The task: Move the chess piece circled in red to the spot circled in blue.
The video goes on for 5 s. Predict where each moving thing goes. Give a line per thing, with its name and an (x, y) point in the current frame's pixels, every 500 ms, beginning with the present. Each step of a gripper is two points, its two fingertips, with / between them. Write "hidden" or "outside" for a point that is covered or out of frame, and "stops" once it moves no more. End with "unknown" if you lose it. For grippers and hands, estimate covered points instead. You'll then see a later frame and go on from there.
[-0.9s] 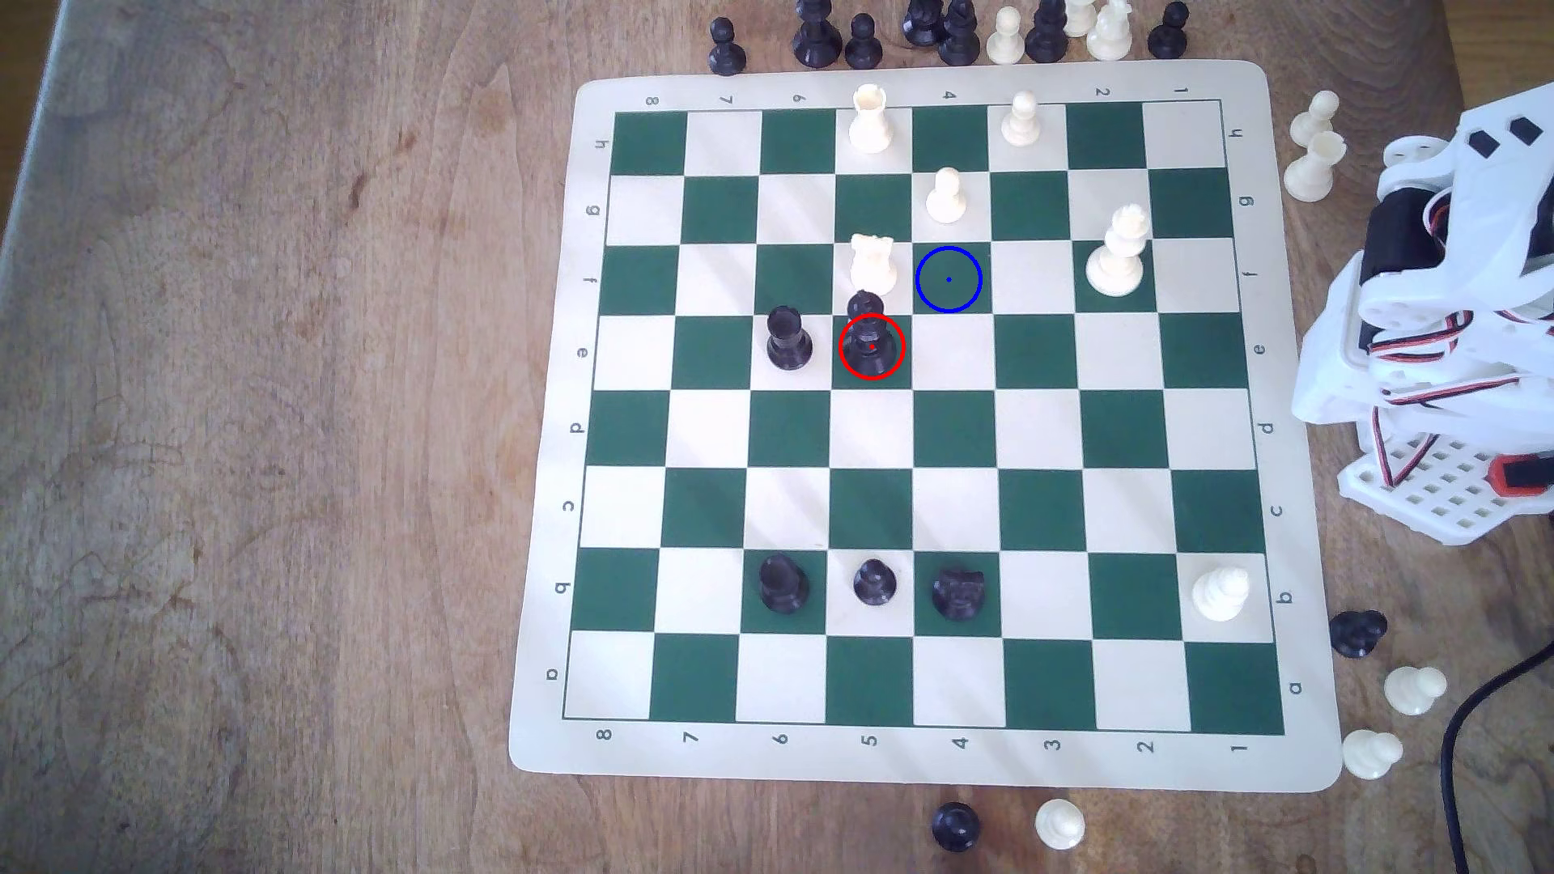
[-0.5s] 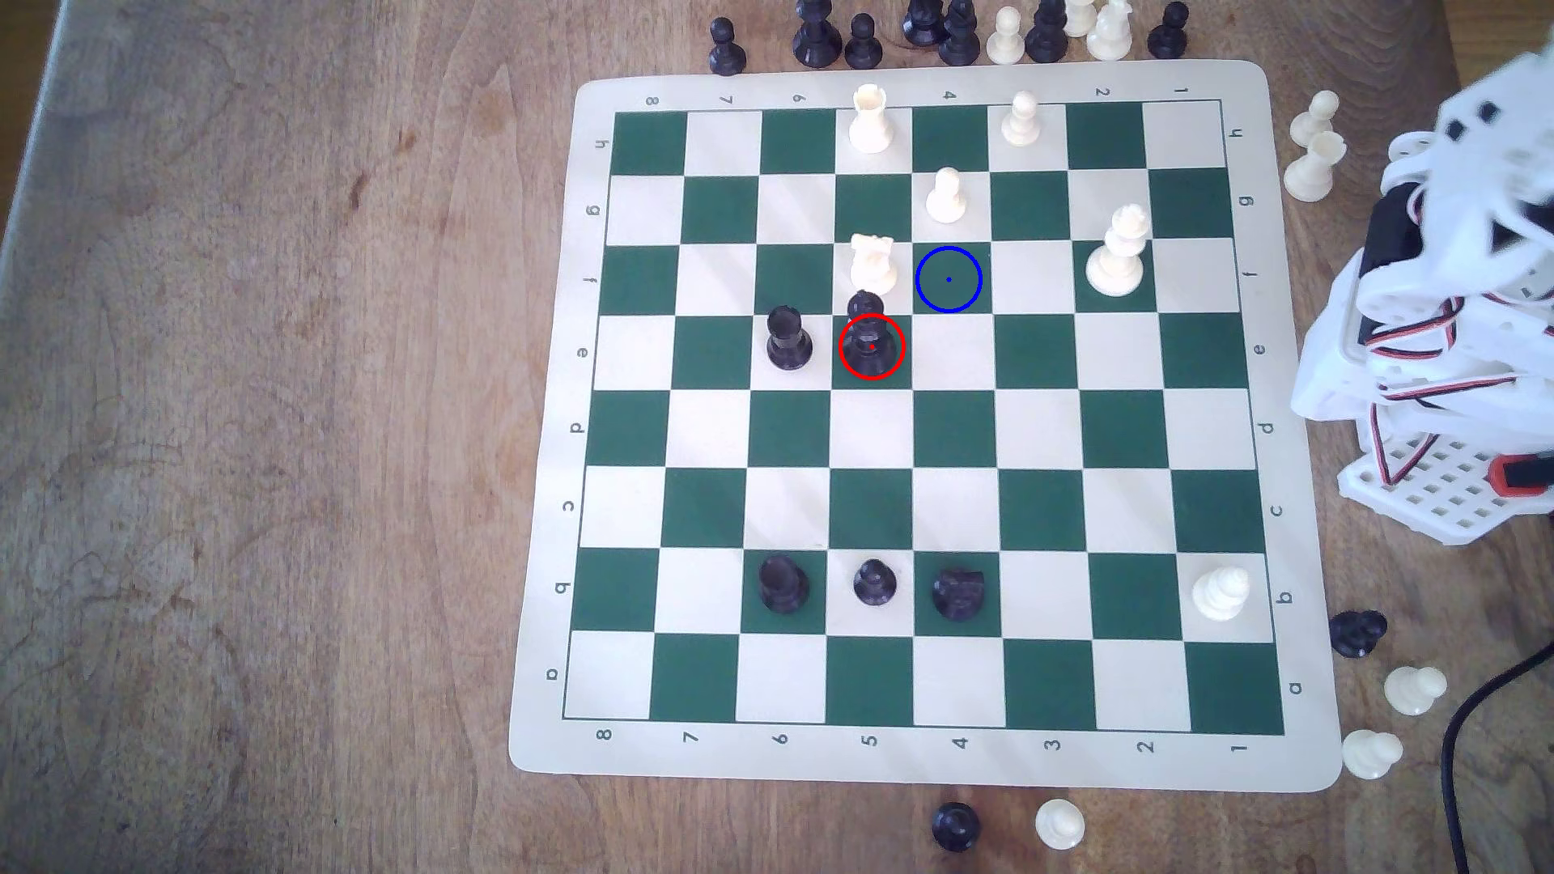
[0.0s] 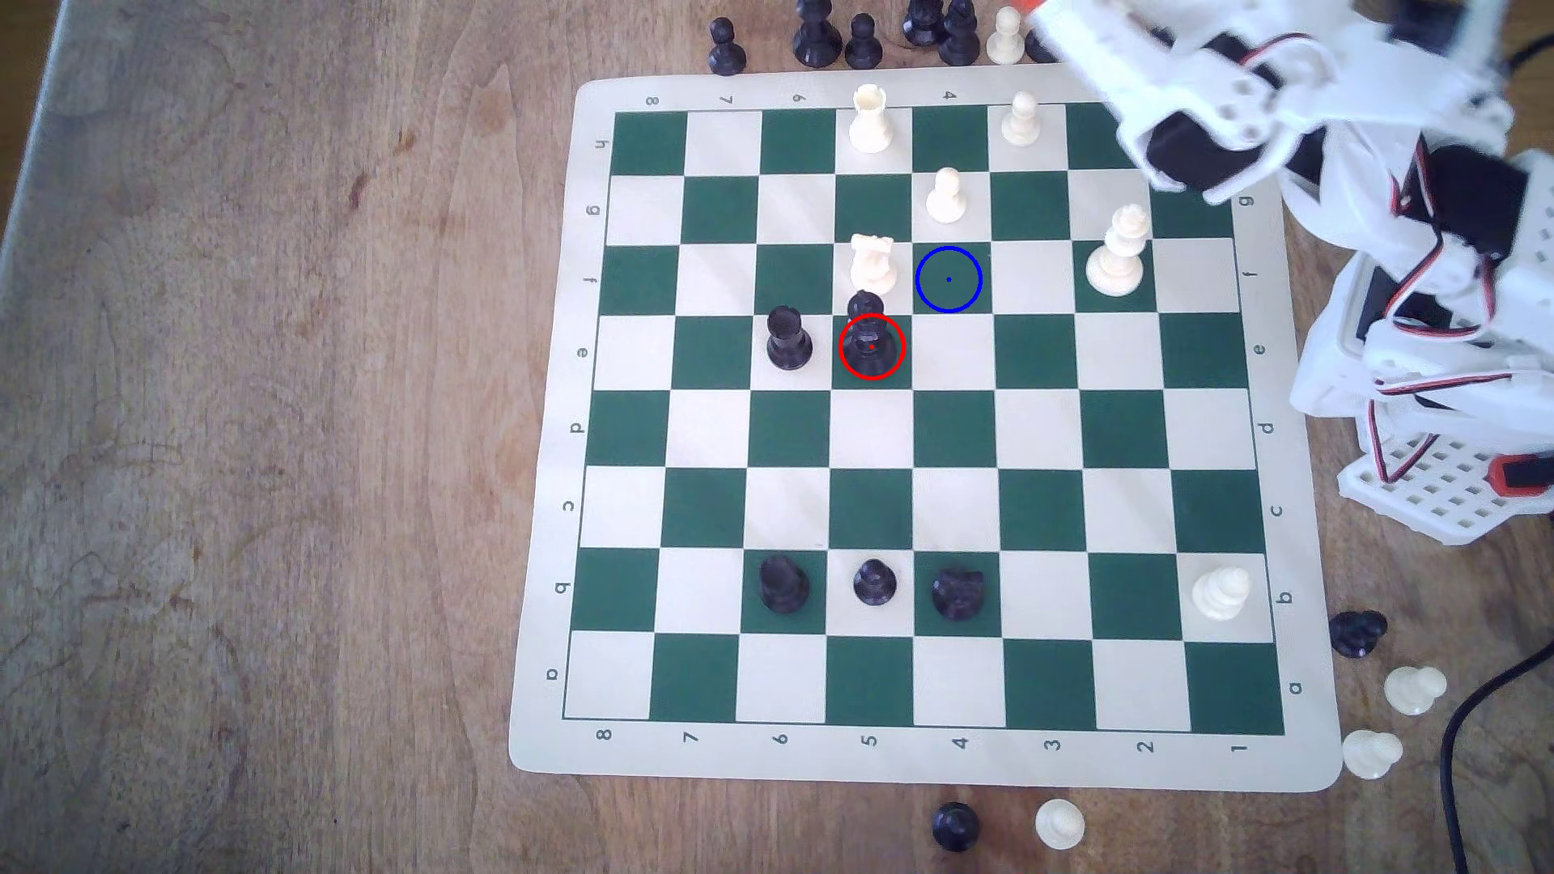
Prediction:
black chess king: (869, 335) (869, 335) (869, 335) (869, 335) (869, 335) (869, 330) (865, 305) (862, 280) (867, 260) (902, 264) (938, 268)
gripper: outside (905, 202)/(905, 202) (861, 274)/(870, 240) (856, 311)/(866, 270) (848, 323)/(858, 282) (847, 330)/(856, 293) (850, 345)/(855, 325) (848, 339)/(852, 321) (886, 257)/(890, 238) (924, 255)/(927, 237) (930, 255)/(934, 238)

